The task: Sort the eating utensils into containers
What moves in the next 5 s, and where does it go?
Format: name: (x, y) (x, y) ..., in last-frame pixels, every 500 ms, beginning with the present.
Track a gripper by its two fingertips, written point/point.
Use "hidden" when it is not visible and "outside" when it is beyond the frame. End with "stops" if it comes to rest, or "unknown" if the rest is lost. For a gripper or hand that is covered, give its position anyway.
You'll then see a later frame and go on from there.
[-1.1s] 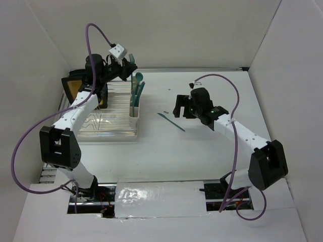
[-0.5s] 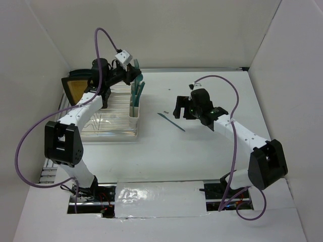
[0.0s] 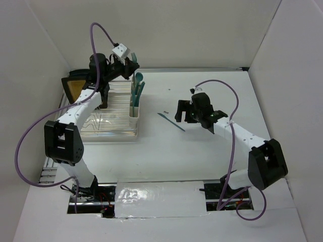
teal plastic fork: (134, 72) (131, 67) (135, 70) (141, 75) (140, 77) stops
teal plastic knife: (171, 122) (171, 122) (171, 122) (171, 122) (171, 122) (171, 122) (171, 122) (173, 121) (175, 124) (172, 112) (171, 112)
robot's left gripper: (138, 64)/(138, 65) (135, 55)/(135, 55) (139, 63)/(139, 63) (134, 62)/(144, 70) (116, 40)/(130, 50) (116, 58)/(129, 69) (120, 73)/(132, 83) (121, 78)/(133, 89) (136, 92)/(145, 96) (153, 100)/(164, 99) (168, 99)/(177, 99)
robot's right gripper: (176, 117)/(191, 117) (177, 117)/(192, 117) (178, 117)/(193, 117) (175, 118)/(188, 117) (173, 129)/(182, 127) (174, 128)/(181, 126) (170, 122)/(177, 119) (174, 121)/(174, 121) (176, 130)/(177, 130) (173, 111)/(173, 112) (171, 112)/(172, 112)

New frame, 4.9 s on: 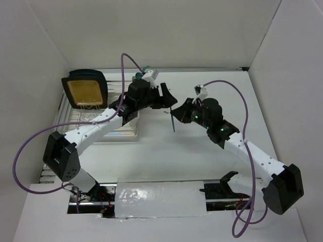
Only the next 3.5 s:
teal plastic knife: (172, 112) (171, 109) (141, 83) (128, 89) (132, 96) (135, 101) (136, 104) (136, 105)
robot's left gripper: (166, 100)/(176, 100) (177, 97)/(177, 97) (147, 71)/(147, 71) (136, 83)/(136, 83) (140, 86)/(140, 86) (143, 88)/(143, 88) (134, 82)/(142, 91) (109, 89)/(124, 95)
robot's right gripper: (171, 111)/(172, 111) (169, 110)/(175, 110) (181, 96)/(198, 98) (179, 104)/(196, 106) (180, 105)/(197, 107) (181, 104)/(198, 107) (182, 104)/(199, 107) (199, 102)/(217, 107)

